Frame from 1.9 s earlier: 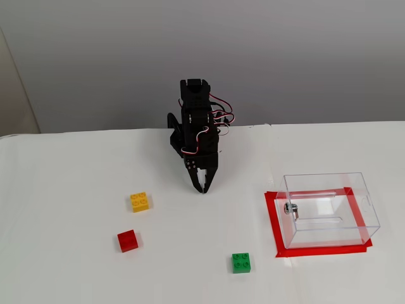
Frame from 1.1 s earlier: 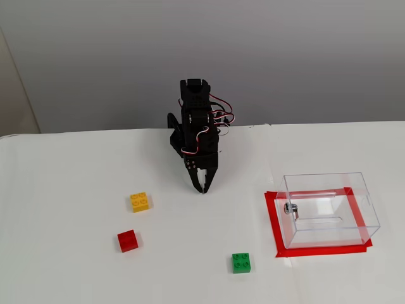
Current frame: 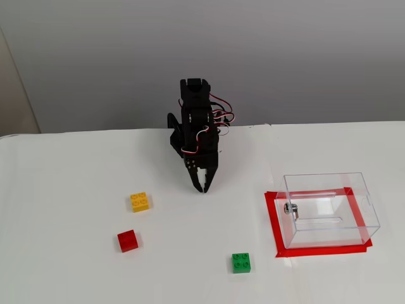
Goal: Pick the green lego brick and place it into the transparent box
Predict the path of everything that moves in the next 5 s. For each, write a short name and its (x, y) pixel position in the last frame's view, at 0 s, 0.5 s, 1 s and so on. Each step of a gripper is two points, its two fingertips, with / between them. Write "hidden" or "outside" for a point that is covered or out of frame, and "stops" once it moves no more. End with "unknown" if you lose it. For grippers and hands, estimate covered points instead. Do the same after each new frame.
green lego brick: (241, 263) (241, 263) (241, 263) (241, 263) (241, 263) (241, 263) (241, 263) (241, 263) (243, 263) (246, 263) (249, 260)
black gripper: (201, 192)/(205, 193) (217, 198)/(222, 198) (234, 203)/(239, 203) (248, 221)/(254, 220) (243, 243)/(254, 240) (227, 249)/(254, 244) (225, 257)/(260, 251) (228, 267)/(263, 260) (231, 269)/(262, 263) (234, 269)/(260, 264) (237, 267)/(259, 262)

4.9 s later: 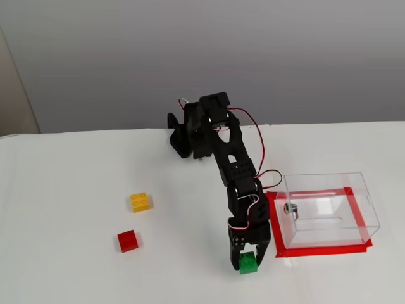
green lego brick: (248, 263) (246, 236) (270, 207) (293, 199) (314, 196) (327, 194) (327, 194) (319, 215) (316, 221) stops
black gripper: (237, 270)/(258, 265) (235, 244)/(257, 238) (260, 217)/(279, 206) (285, 209)/(300, 197) (308, 207)/(320, 193) (322, 205)/(332, 191) (322, 206)/(332, 191) (318, 210)/(332, 191) (318, 206)/(334, 185) (292, 184)/(304, 171) (262, 170)/(269, 165)

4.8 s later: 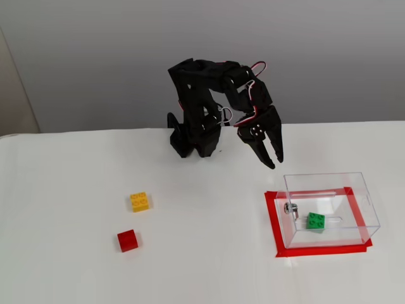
black gripper: (273, 168)/(281, 162) (245, 172)/(251, 169) (217, 176)/(221, 176) (202, 194)/(206, 194) (200, 204)/(204, 205) (203, 204)/(207, 205) (204, 200)/(209, 201) (202, 196)/(206, 196) stops

